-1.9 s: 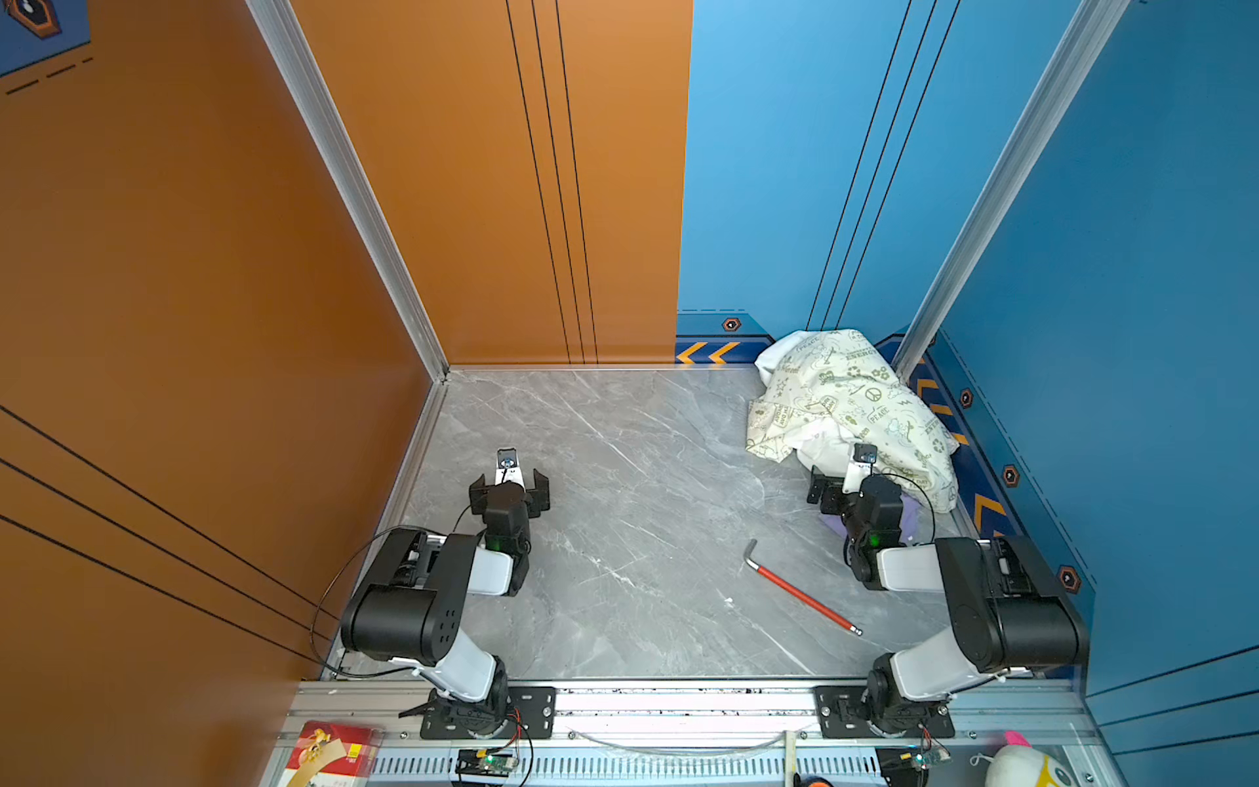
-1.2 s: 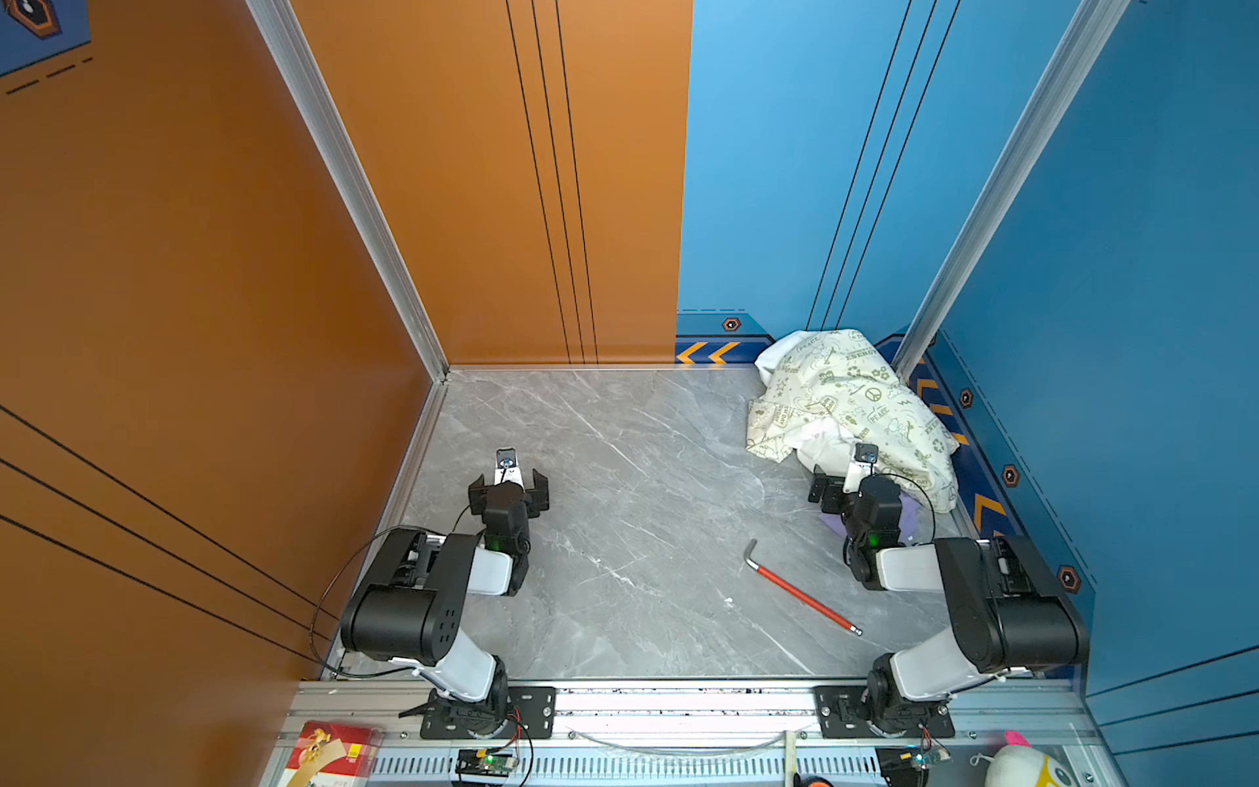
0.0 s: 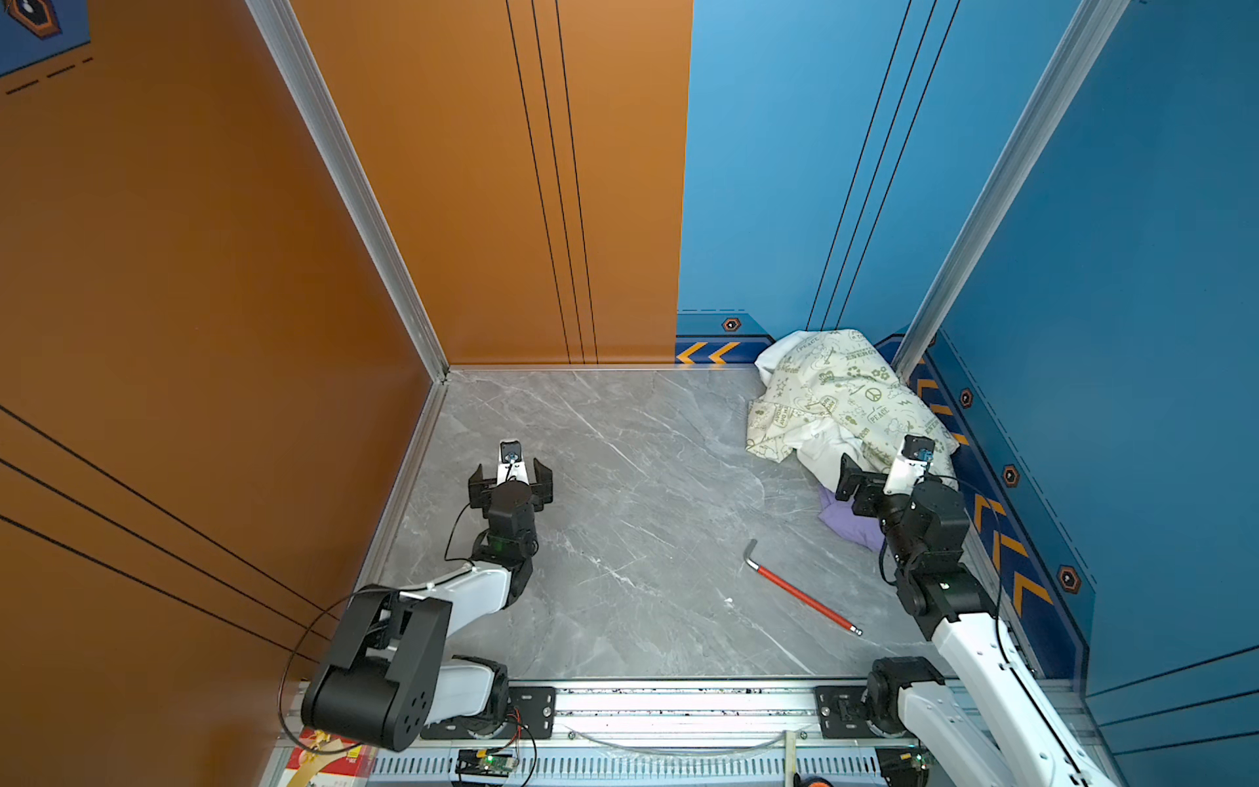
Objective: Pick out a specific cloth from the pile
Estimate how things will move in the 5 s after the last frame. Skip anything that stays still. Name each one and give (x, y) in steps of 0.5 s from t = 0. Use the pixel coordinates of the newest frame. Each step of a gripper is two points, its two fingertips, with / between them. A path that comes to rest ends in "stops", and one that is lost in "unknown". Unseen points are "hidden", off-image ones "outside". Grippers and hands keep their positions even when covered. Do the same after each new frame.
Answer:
purple shirt: (866, 510) (866, 510) (866, 510) (865, 508) (864, 499) (863, 489) (862, 481) (862, 477) (862, 466) (859, 445) (857, 432)
white cloth: (832, 453) (832, 453) (832, 453) (832, 451) (834, 445) (836, 438) (839, 431) (845, 427) (848, 415) (848, 402) (852, 390)
robot's left gripper: (482, 467)/(533, 462) (479, 465)/(534, 458) (496, 500)/(548, 494) (521, 496)/(570, 495) (530, 487)/(579, 489) stops
robot's right gripper: (844, 457)/(901, 463) (846, 495)/(899, 513) (865, 509)/(906, 539) (875, 514)/(894, 533) (874, 523)/(875, 524) (889, 491)/(889, 492) (901, 457)/(901, 459) (912, 438)/(912, 440) (919, 414)/(920, 415) (912, 386)/(913, 387) (917, 354)/(918, 355)

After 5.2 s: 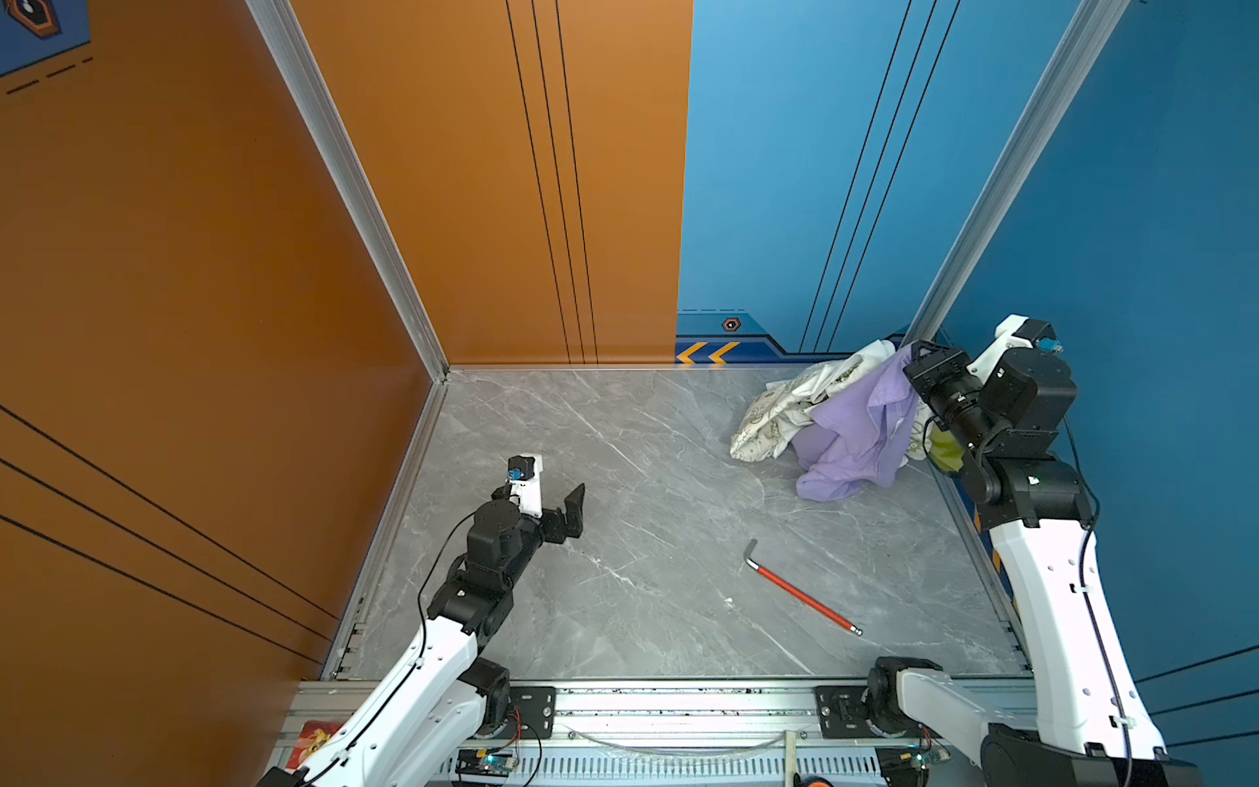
purple shirt: (856, 427) (835, 422) (807, 410) (766, 399) (706, 396) (637, 401) (582, 418) (599, 445) (600, 463) (594, 482) (594, 482)
cream patterned cloth: (832, 403) (842, 413) (874, 438) (896, 448) (906, 443) (889, 435) (885, 435) stops
white cloth: (854, 386) (882, 419) (870, 421) (833, 427) (796, 449) (785, 468) stops
olive green cloth: (940, 447) (936, 469) (927, 487) (905, 482) (907, 482) stops
robot's left gripper: (533, 480)/(583, 487) (533, 480)/(583, 487) (532, 480)/(582, 487) (532, 480)/(582, 487) (530, 479)/(580, 485) (521, 478)/(573, 484) (518, 478)/(571, 483) (517, 478)/(570, 483) (512, 478)/(566, 482) (489, 489)/(543, 479) (478, 490)/(529, 471)
robot's right gripper: (917, 344)/(918, 345) (892, 321)/(893, 322) (853, 295)/(854, 296) (769, 289)/(770, 290) (699, 278)/(701, 279) (592, 280)/(594, 280) (570, 283)/(571, 283) (599, 334)/(600, 334) (550, 378)/(564, 376) (569, 385)/(603, 379) (651, 427)/(686, 416)

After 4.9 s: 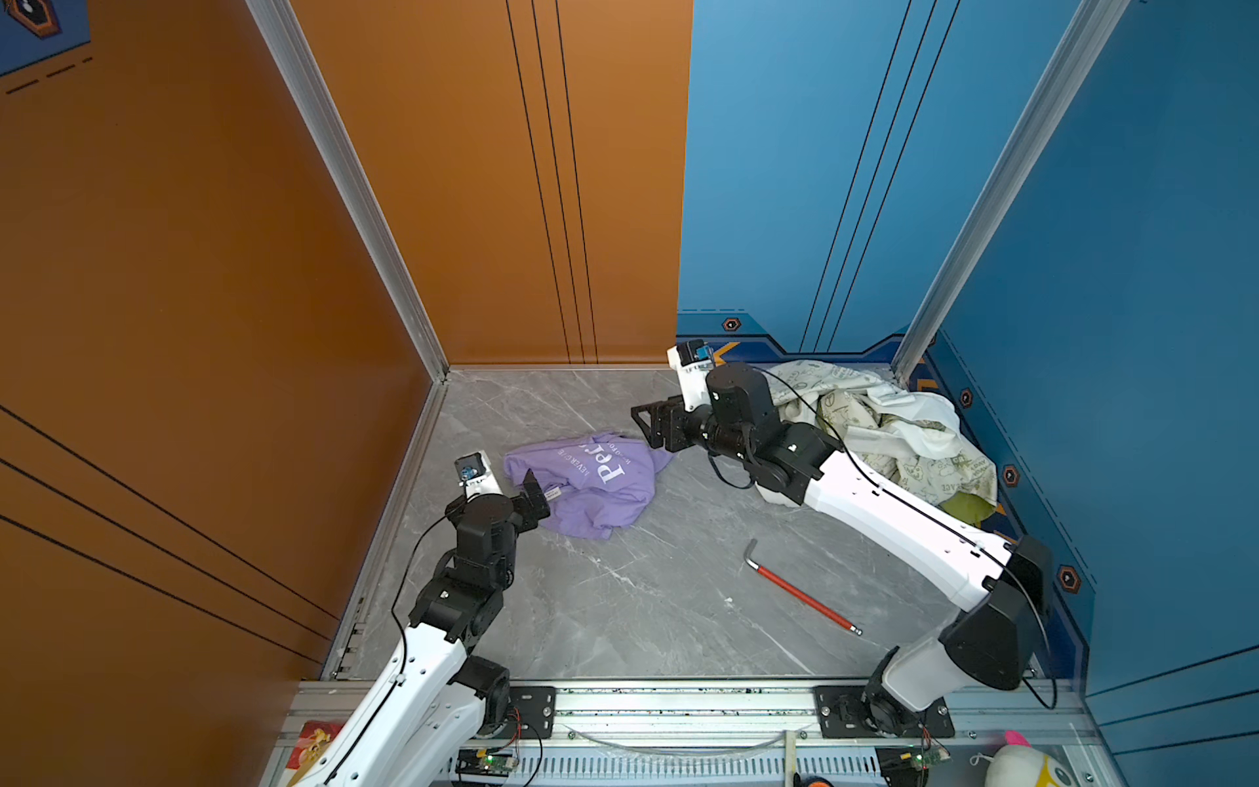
purple shirt: (594, 482) (594, 482) (595, 482) (591, 466) (559, 388) (550, 407) (541, 427) (537, 444) (533, 459) stops
robot's left gripper: (475, 489)/(530, 473) (526, 512)/(560, 482) (566, 488)/(582, 463) (576, 436)/(577, 434) (524, 257)/(525, 256) (508, 284)/(509, 283) (537, 503)/(538, 501) (532, 538)/(533, 536) (525, 562)/(536, 549) (466, 511)/(503, 472) (454, 485)/(509, 468)
robot's right gripper: (634, 412)/(668, 402) (729, 470)/(772, 459) (793, 498)/(838, 495) (789, 499)/(835, 499) (773, 486)/(819, 485) (768, 481)/(812, 480) (767, 484)/(812, 483) (766, 487)/(811, 485) (768, 492)/(813, 489) (778, 494)/(823, 488) (819, 475)/(879, 477)

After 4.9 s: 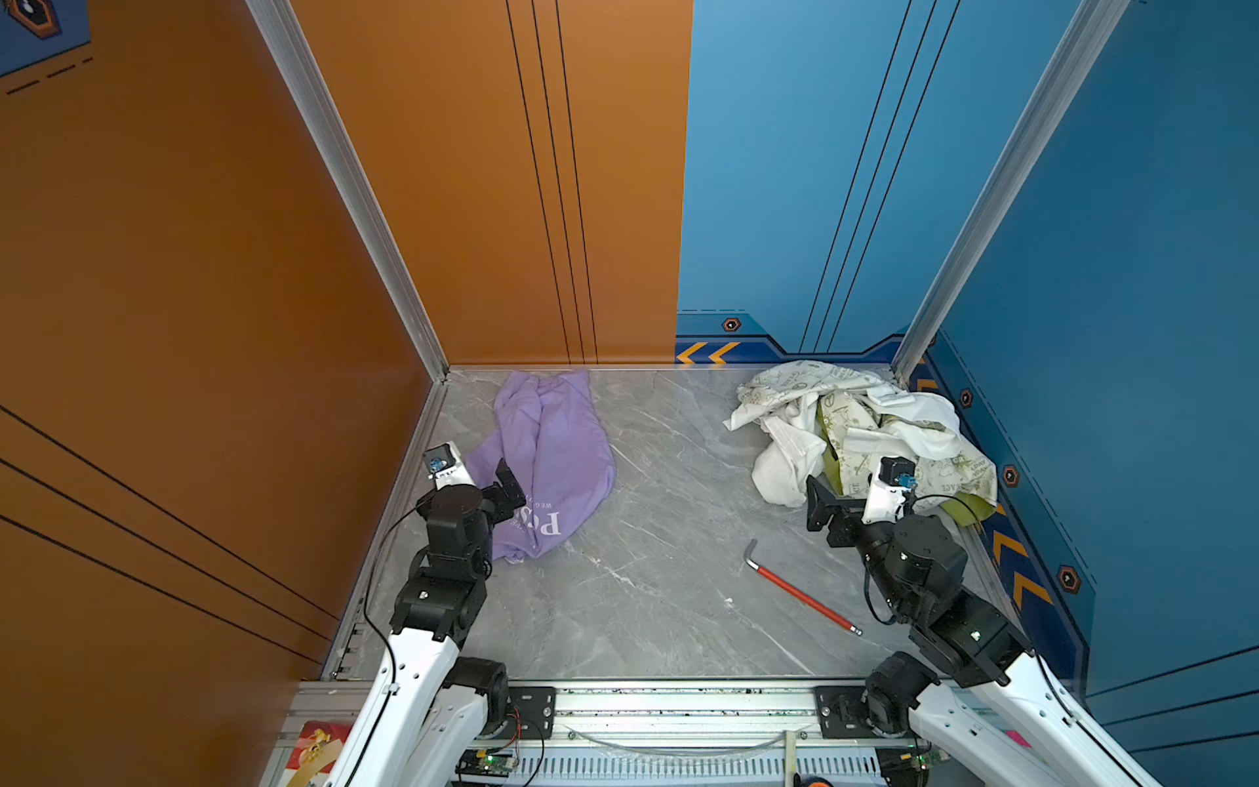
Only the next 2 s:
robot's left gripper: (449, 483)/(504, 463) (461, 494)/(511, 478) (476, 484)/(524, 475) (483, 479)/(531, 473) (485, 478)/(533, 473)
robot's right gripper: (808, 479)/(866, 478) (842, 484)/(897, 497) (827, 477)/(877, 486) (820, 468)/(868, 475) (818, 467)/(866, 473)

